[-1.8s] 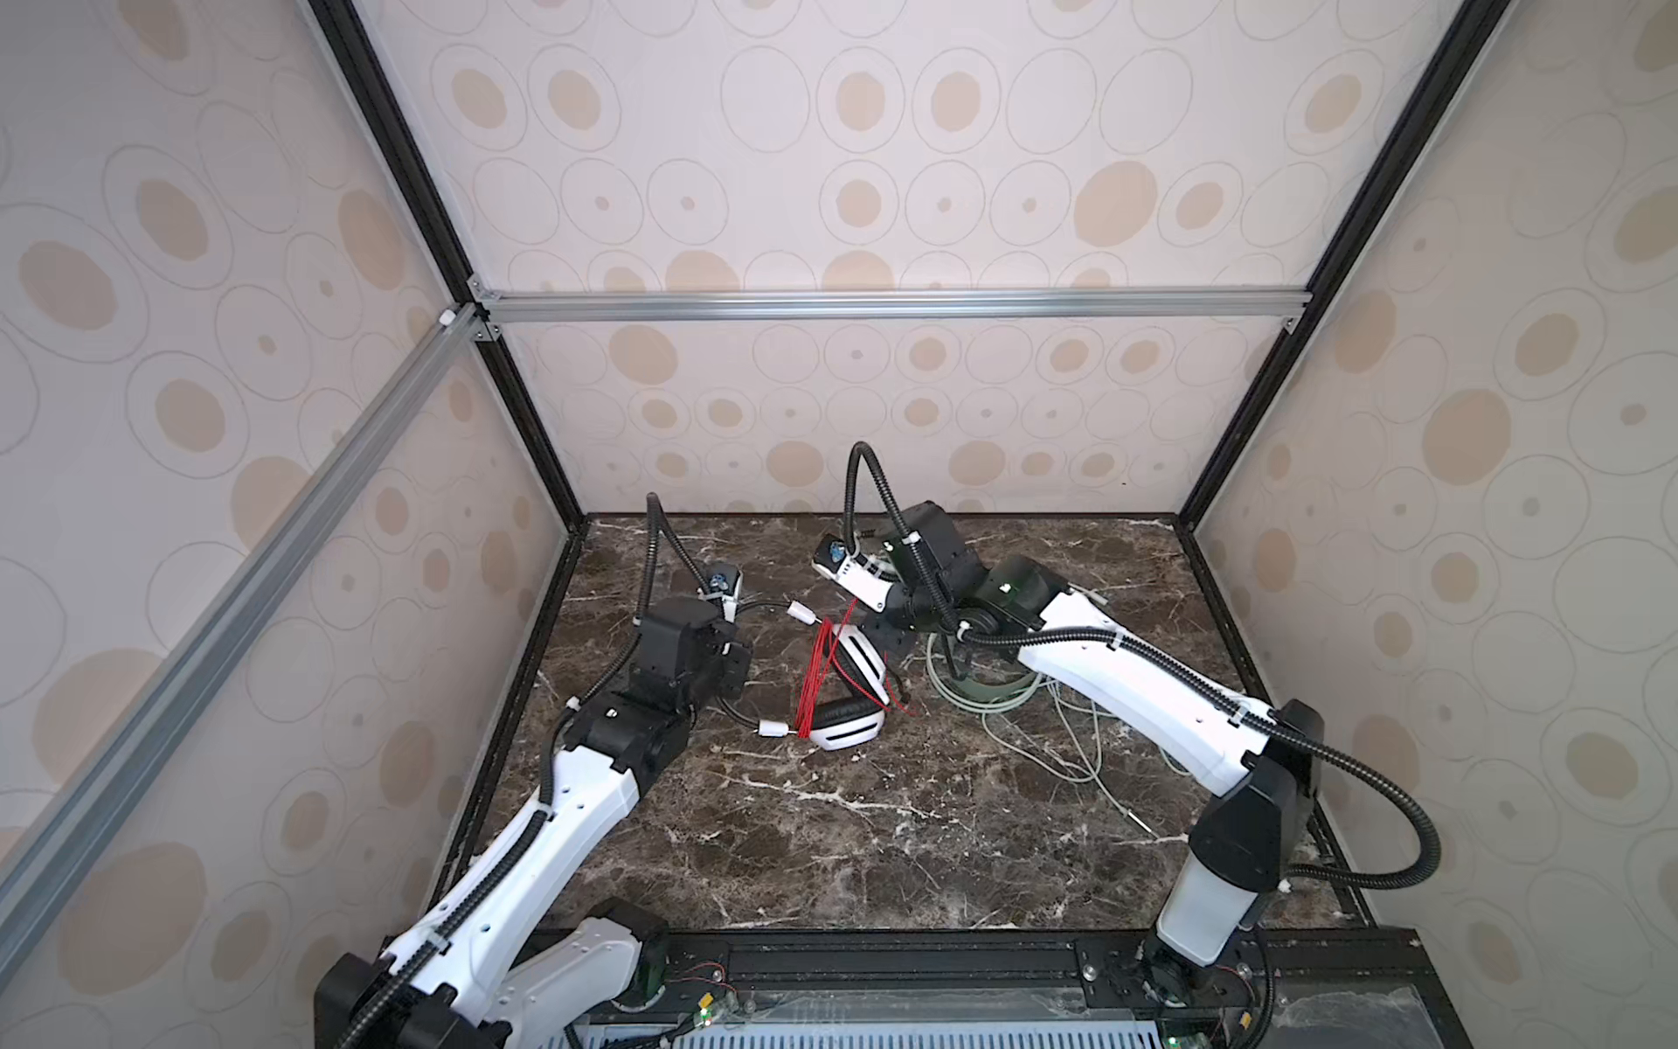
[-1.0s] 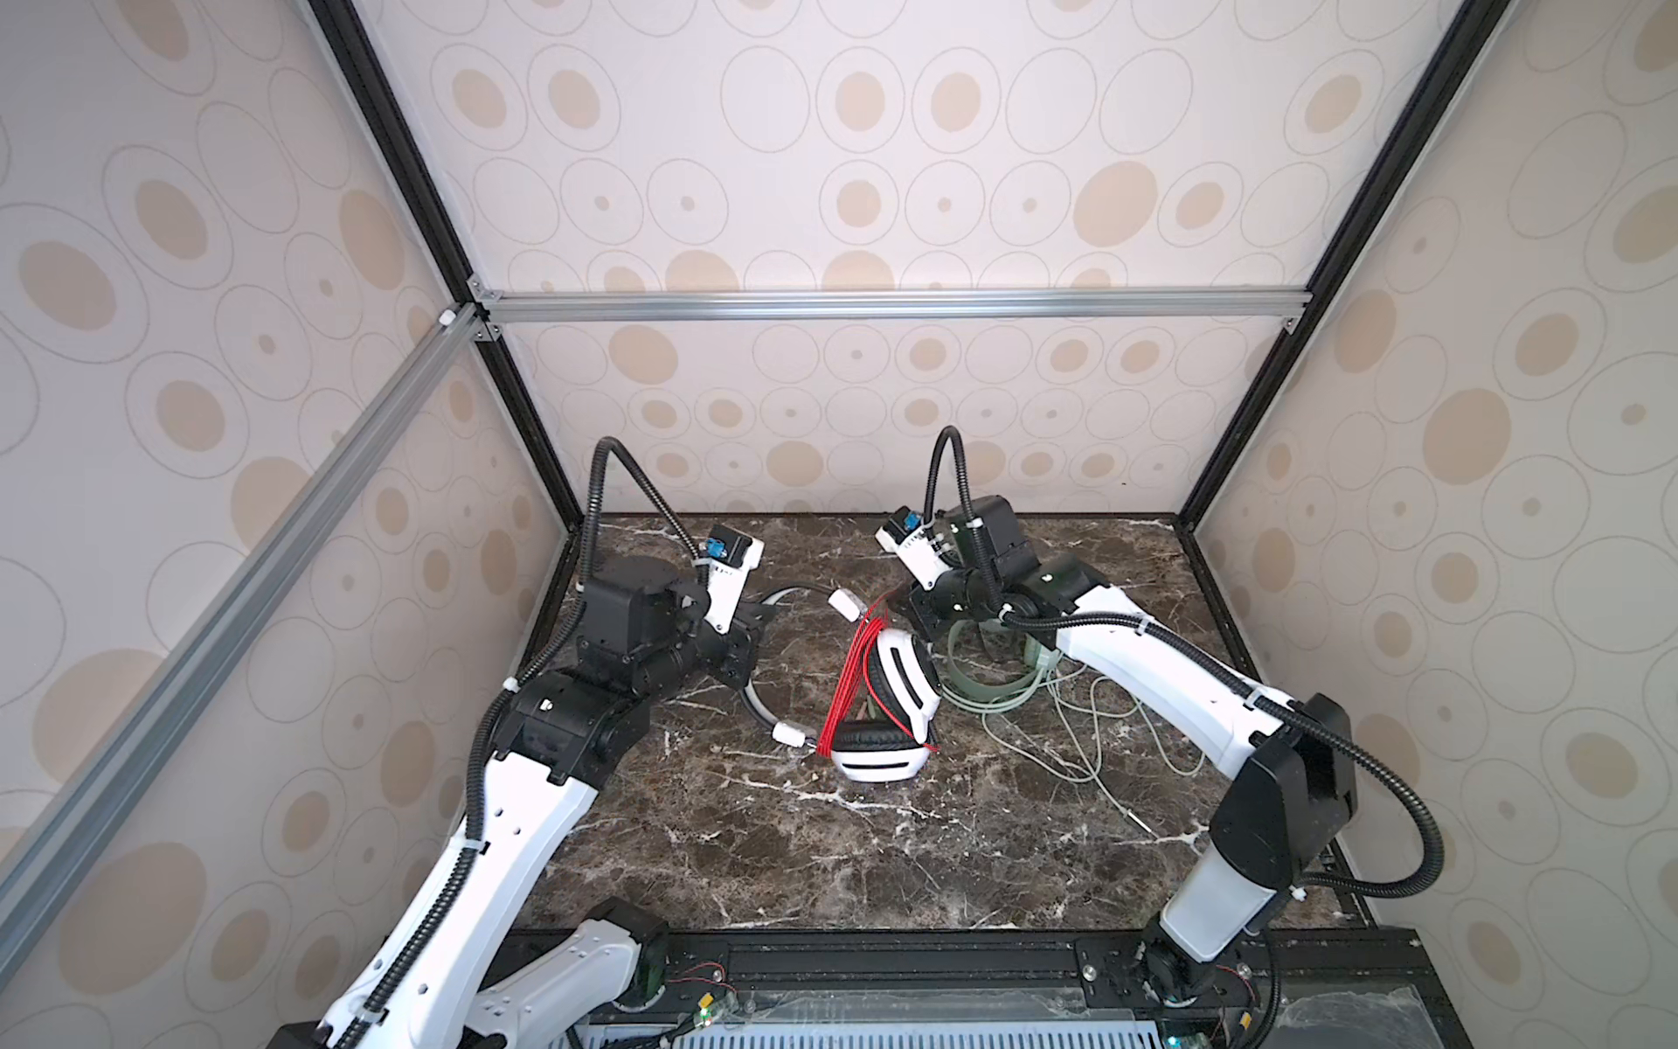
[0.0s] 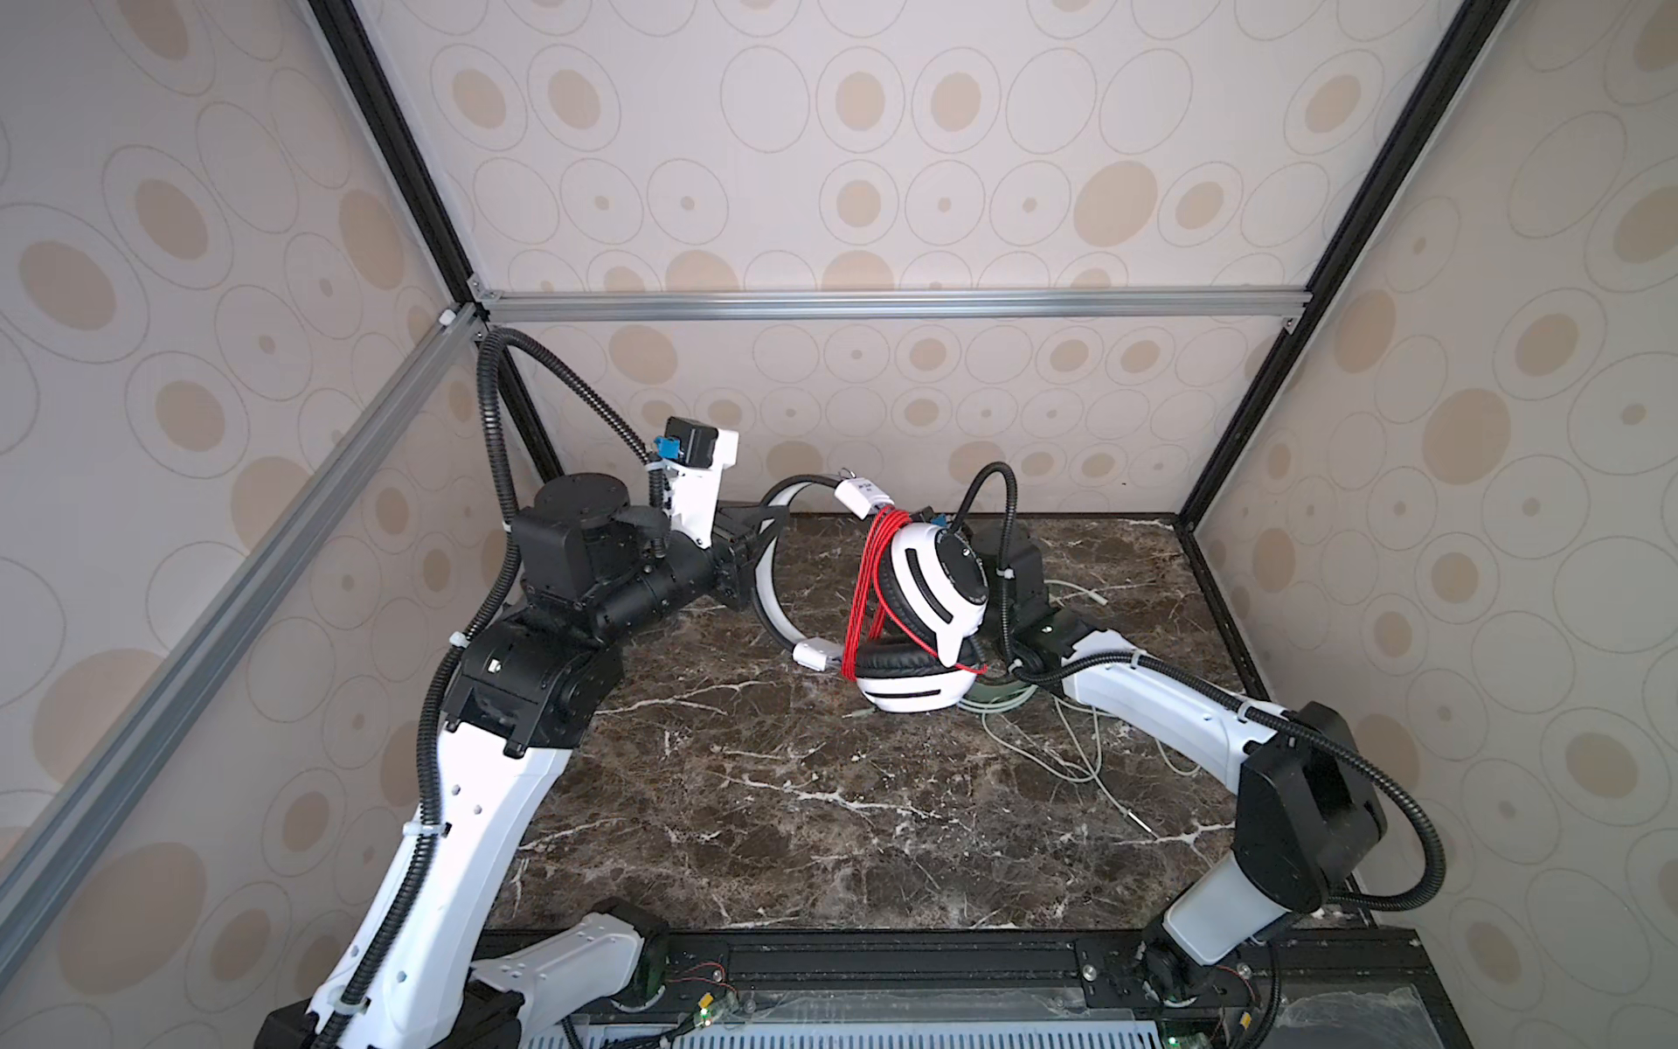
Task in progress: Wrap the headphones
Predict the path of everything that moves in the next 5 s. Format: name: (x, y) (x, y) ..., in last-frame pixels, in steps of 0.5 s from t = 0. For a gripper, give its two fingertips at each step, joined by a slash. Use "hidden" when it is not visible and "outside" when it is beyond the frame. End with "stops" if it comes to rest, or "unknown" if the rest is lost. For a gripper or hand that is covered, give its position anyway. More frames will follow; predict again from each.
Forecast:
white and black headphones with red cable: (884, 598) (888, 585) (891, 572) (865, 493) (823, 441) (795, 515) (794, 586) (818, 657) (830, 687) (840, 697) (852, 675)
left gripper: (779, 522)/(766, 538) (785, 502)/(772, 520) (787, 488)/(773, 506) (747, 464)/(734, 485) (713, 446)/(697, 459) (715, 507)/(696, 514) (724, 574)/(703, 579) (737, 637)/(717, 642) (742, 661)/(721, 666) (749, 663)/(728, 669) (755, 634)/(735, 640)
right gripper: (939, 629)/(944, 637) (932, 640)/(937, 648) (923, 650)/(928, 658) (868, 645)/(871, 653) (839, 679)/(844, 687) (850, 725)/(858, 733) (845, 698)/(853, 703) (861, 635)/(868, 640) (869, 631)/(877, 637) (889, 637)/(896, 644) (911, 629)/(917, 637)

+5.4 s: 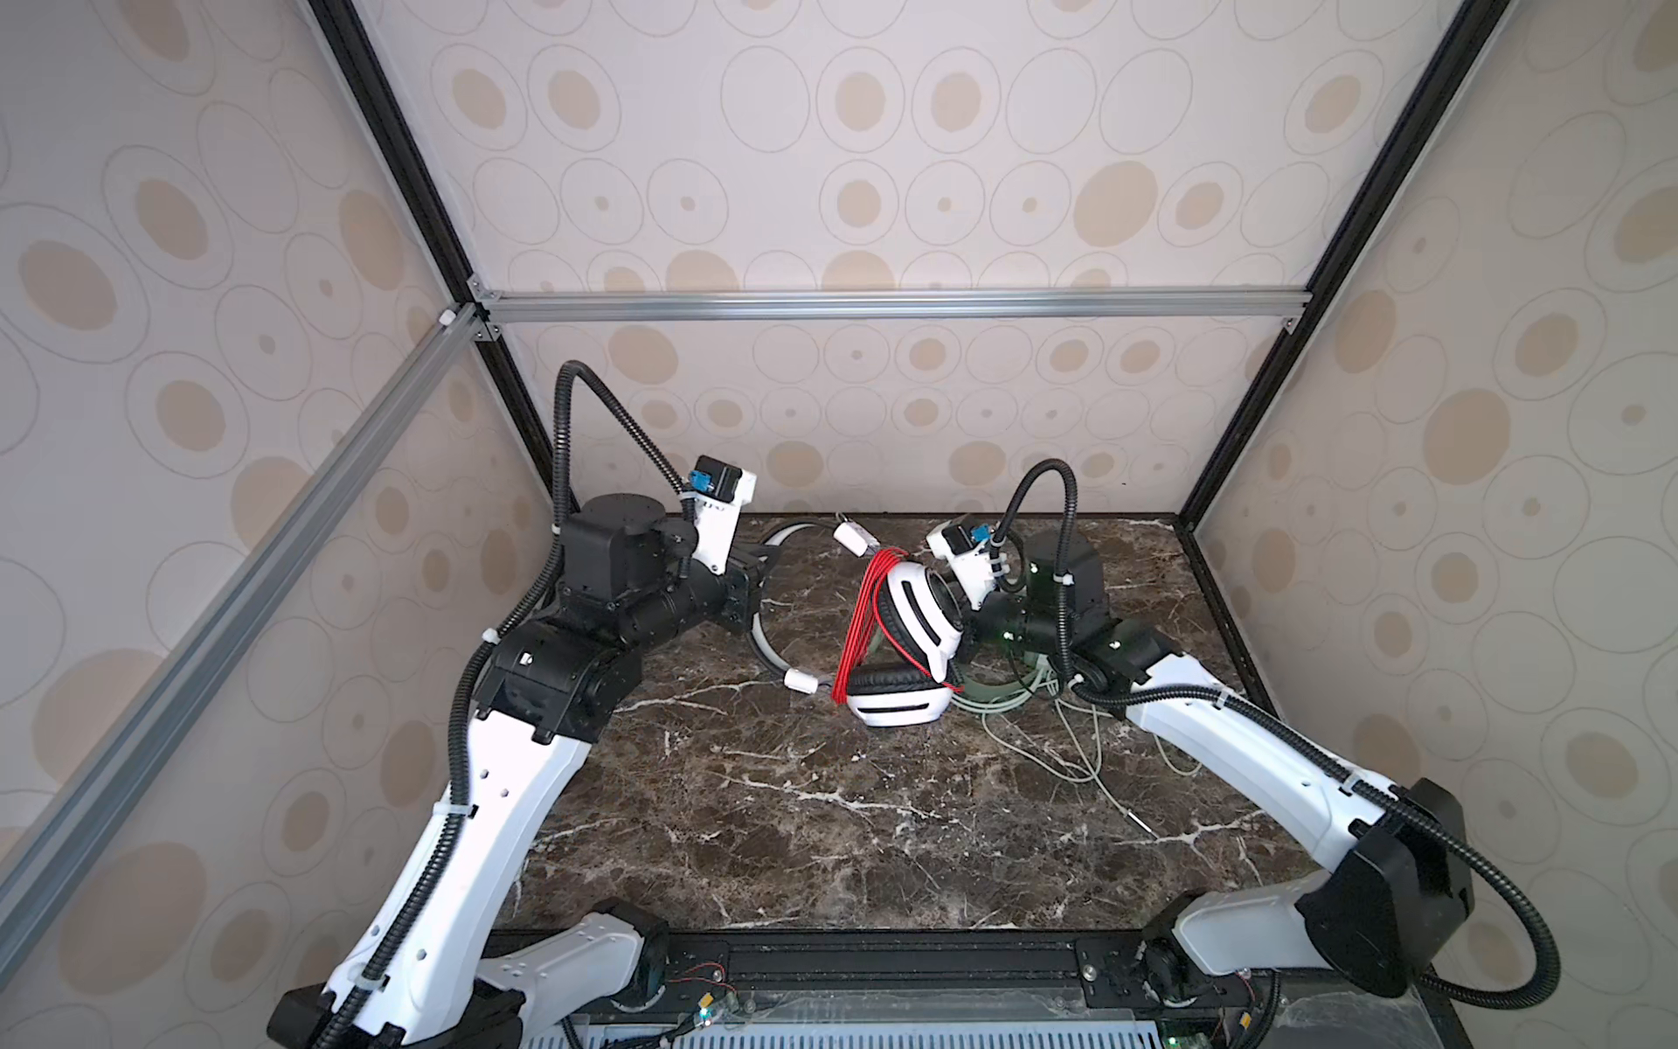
white and black headphones with red cable: (871, 627) (891, 595) (895, 558) (889, 515) (869, 490) (844, 504) (823, 561) (815, 608) (817, 620) (820, 628) (825, 643)
left gripper: (766, 577)/(750, 590) (792, 532)/(776, 548) (792, 508)/(776, 525) (780, 486)/(765, 503) (758, 478)/(741, 493) (745, 488)/(726, 498) (735, 547)/(714, 555) (736, 599)/(715, 607) (737, 615)/(716, 623) (739, 623)/(718, 630) (743, 636)/(722, 644)
right gripper: (939, 619)/(944, 627) (947, 614)/(952, 622) (937, 615)/(942, 623) (916, 612)/(921, 620) (886, 613)/(891, 621) (865, 632)/(871, 640) (857, 658)/(865, 663) (843, 672)/(851, 677) stops

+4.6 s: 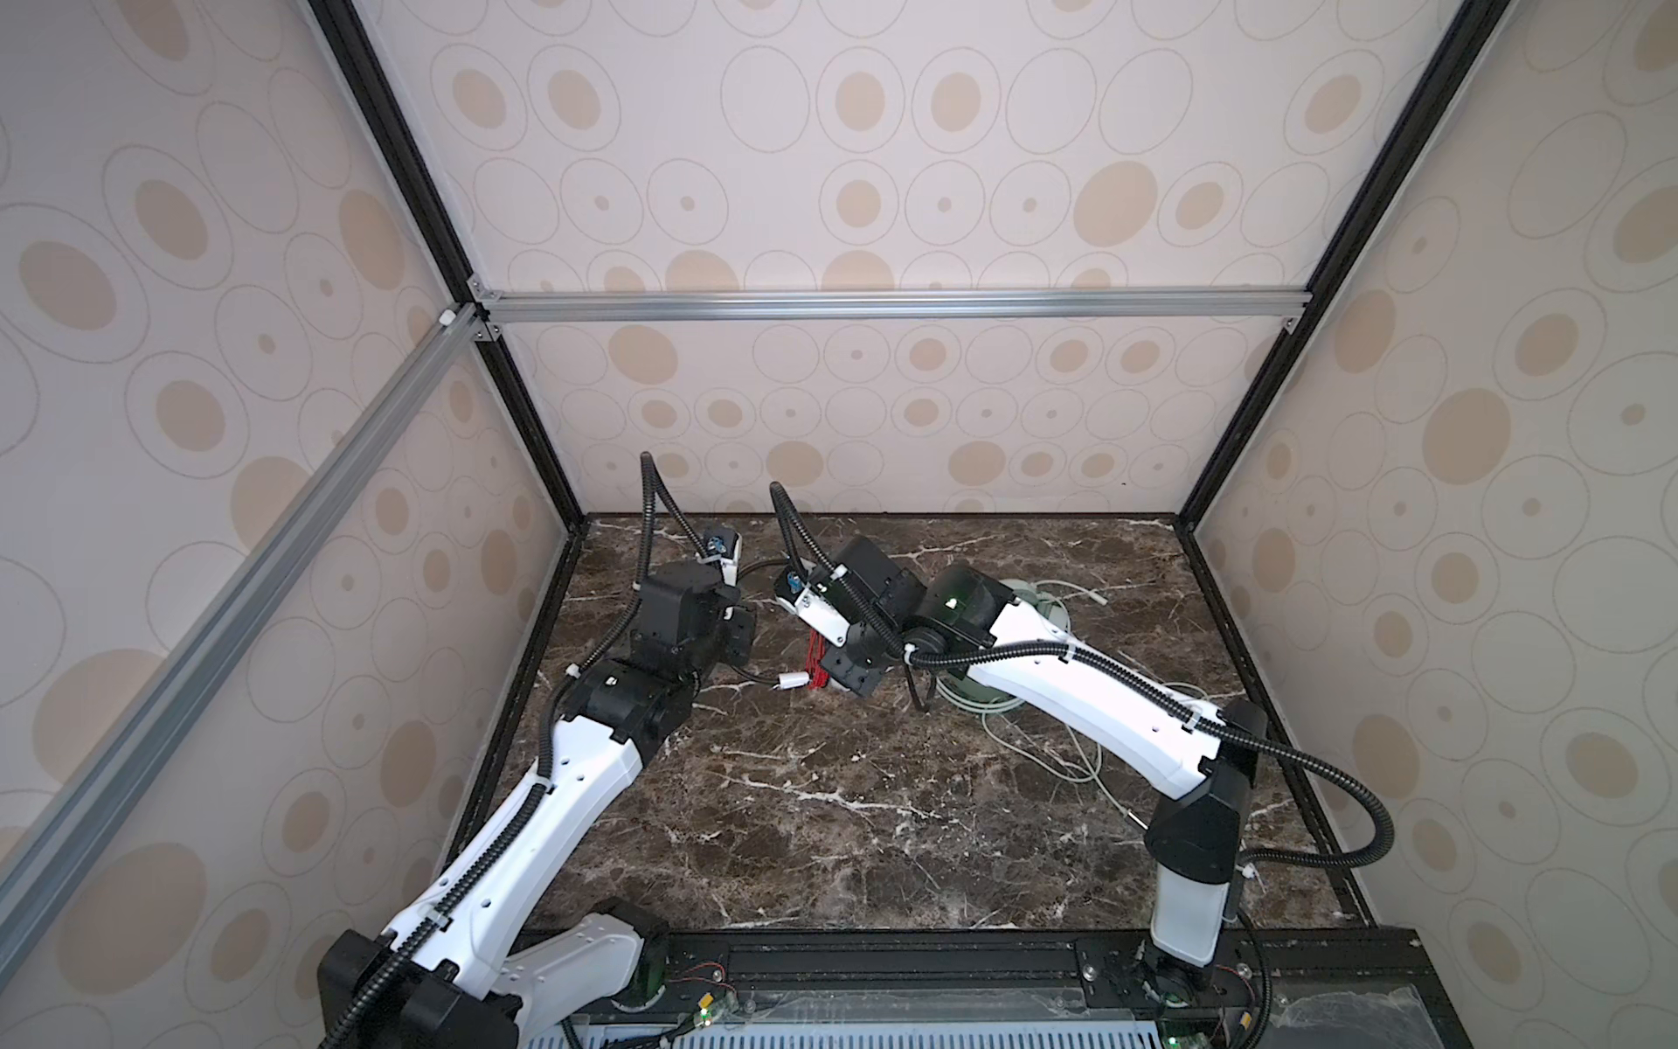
white and black headphones with red cable: (821, 629) (826, 647) (827, 655) (832, 661) (834, 661) (836, 664) (836, 673) (834, 683) (821, 658) (803, 612) (774, 582)
left gripper: (739, 624)/(718, 632) (744, 639)/(723, 647) (746, 646)/(725, 651) (750, 650)/(729, 656) (750, 650)/(729, 656) (753, 651)/(732, 656) (755, 657)/(734, 663) (751, 667)/(730, 673) (737, 651)/(716, 656) (722, 606)/(703, 612) (702, 573)/(683, 578)
right gripper: (836, 671)/(844, 677) (834, 671)/(842, 677) (835, 675)/(843, 680) (840, 677)/(847, 682) (842, 679)/(850, 685) (844, 679)/(852, 687) (842, 682)/(850, 689) (835, 677)/(847, 692) (841, 666)/(863, 694) (880, 642)/(905, 676) (898, 614)/(922, 648)

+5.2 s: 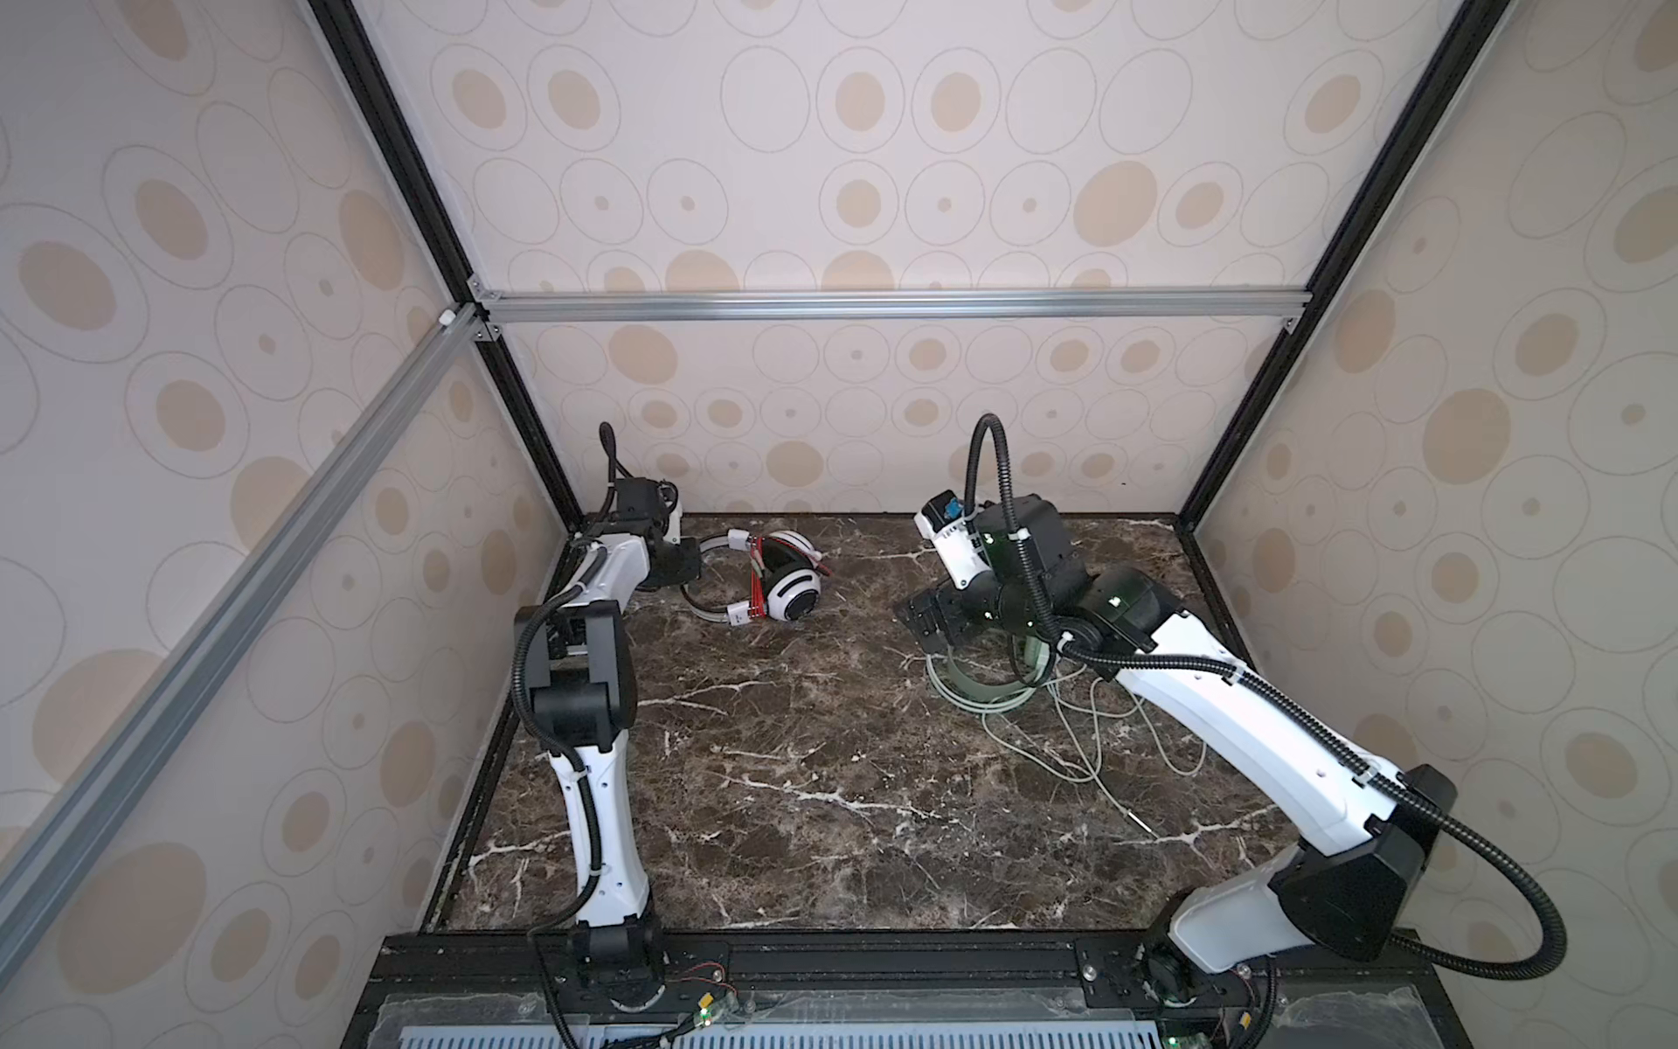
mint green headphones with cable: (1002, 645) (1002, 645) (1002, 645) (1002, 645) (1002, 645) (1002, 645) (1002, 645) (999, 647) (986, 658) (956, 672) (926, 686)
left gripper: (692, 566)/(674, 572) (687, 569)/(669, 574) (695, 564)/(669, 577) (720, 546)/(708, 572) (816, 572)/(812, 606) (950, 626)/(945, 663) (971, 635)/(956, 670) (951, 648)/(938, 666) (933, 648)/(920, 666) (903, 657)/(889, 676) (872, 667)/(857, 685)
right gripper: (894, 603)/(918, 637) (889, 582)/(912, 622) (878, 564)/(899, 608) (889, 575)/(910, 616) (935, 605)/(951, 645) (1003, 644)/(1010, 686) (1027, 650)/(1032, 692) stops

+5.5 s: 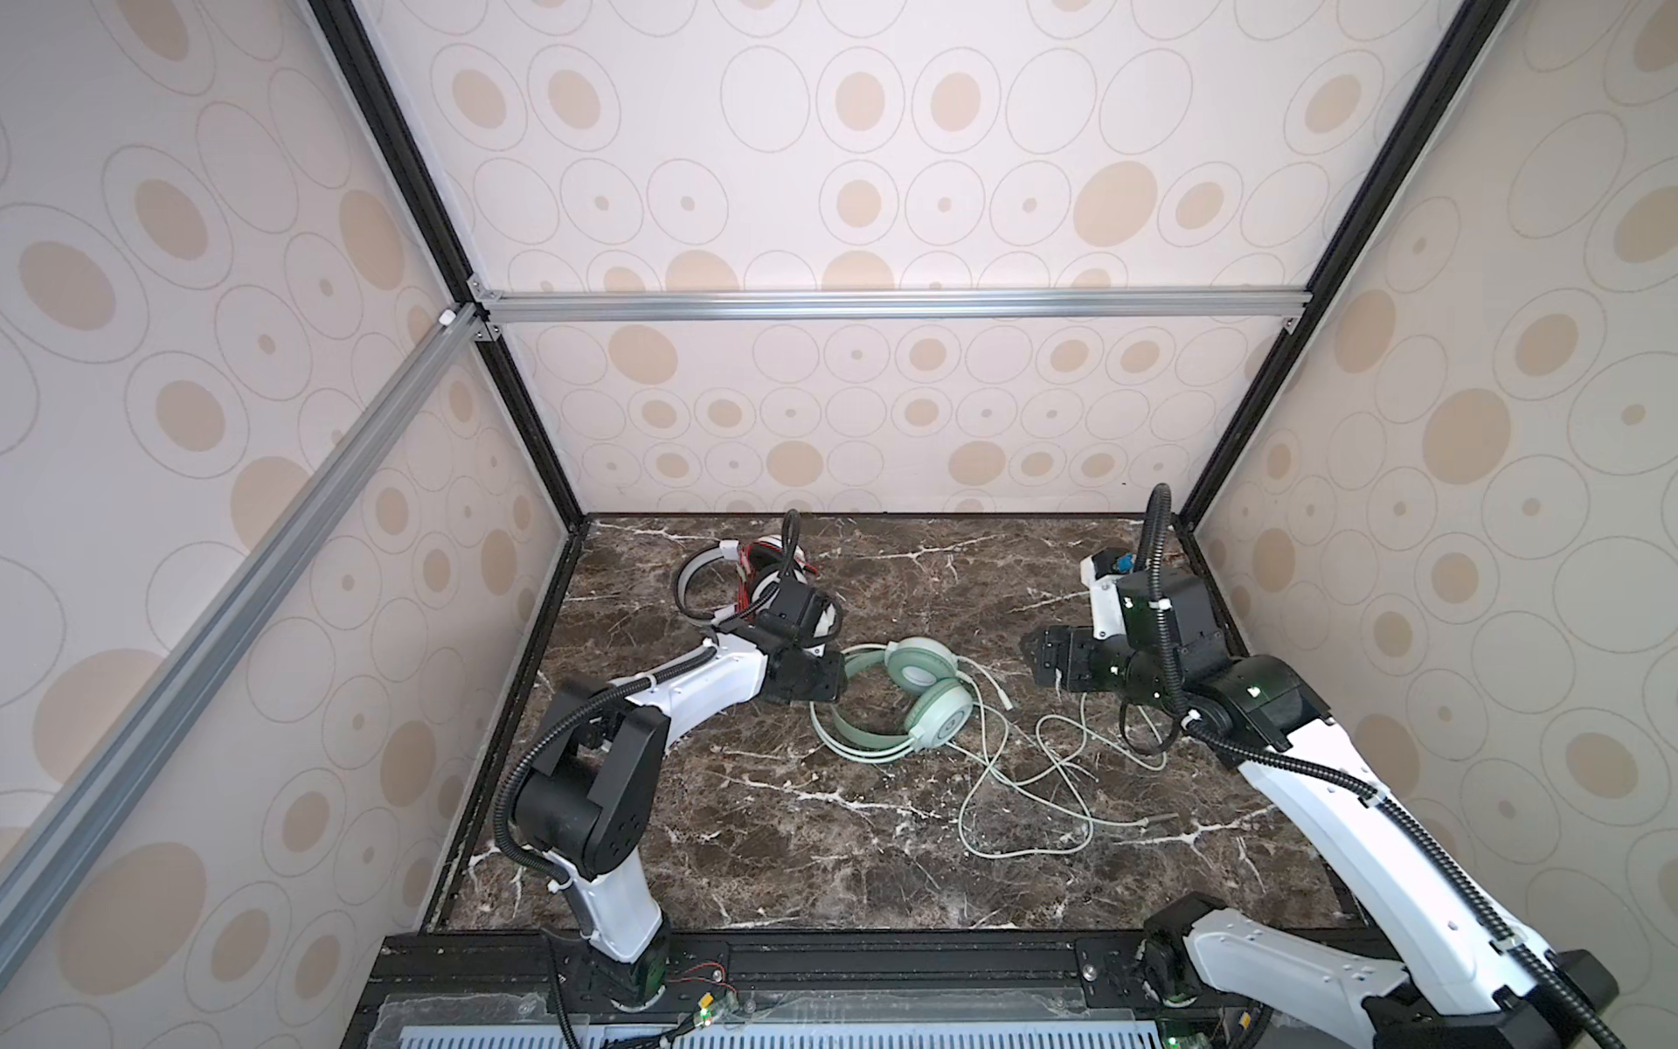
mint green headphones with cable: (897, 700) (889, 703) (889, 703) (890, 703) (896, 701) (895, 654) (841, 565) (835, 529) (835, 508) (832, 489) (823, 490)
left gripper: (842, 677)/(826, 695) (851, 660)/(845, 699) (846, 692)/(834, 736) (847, 701)/(826, 732) (842, 698)/(822, 714) (828, 646)/(810, 657) (765, 557)/(748, 568) (750, 519)/(734, 532) (746, 500)/(730, 513) (740, 484)/(724, 497) (733, 486)/(717, 499)
right gripper: (1025, 635)/(1030, 679) (1016, 626)/(1020, 676) (990, 627)/(999, 674) (993, 644)/(1004, 688) (1004, 661)/(1017, 707) (1017, 672)/(1032, 716) (988, 667)/(1013, 713) (945, 662)/(977, 705) (932, 657)/(957, 688) (931, 653)/(945, 669) (962, 664)/(970, 672)

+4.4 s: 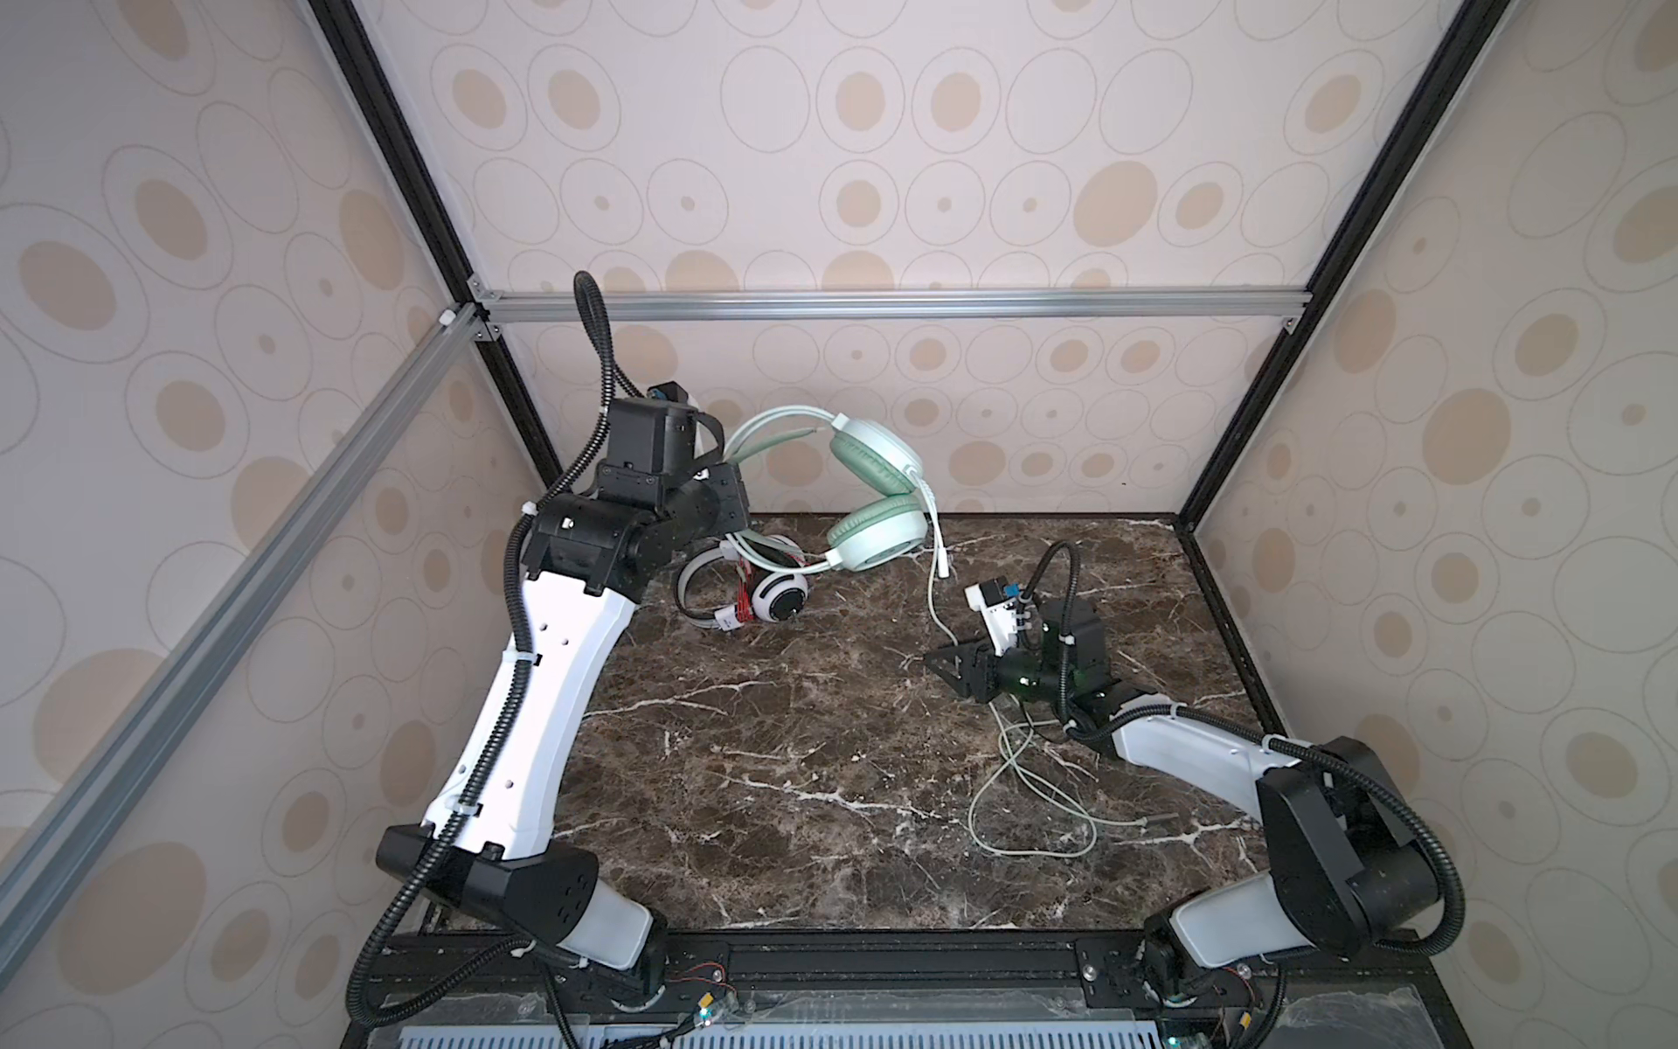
mint green headphones with cable: (834, 490) (823, 489) (819, 506) (835, 559) (863, 628) (882, 674) (901, 681) (910, 666) (929, 622) (936, 584) (930, 548)
left gripper: (742, 485)/(726, 498) (733, 485)/(717, 498) (733, 505)/(717, 518) (754, 549)/(737, 561) (782, 600)/(764, 610) (797, 632)/(778, 643) (813, 629)/(795, 642) (826, 606)/(808, 620) (844, 554)/(825, 571) (847, 523)/(829, 542) (837, 508)/(820, 528)
right gripper: (928, 653)/(944, 671) (957, 662)/(965, 669) (980, 690)/(988, 698) (972, 672)/(980, 679) (957, 615)/(964, 622) (952, 593)/(960, 601) (954, 591)/(962, 599) (962, 603)/(969, 611) (989, 611)/(994, 619) (991, 618)/(996, 626) (969, 627)/(974, 635)

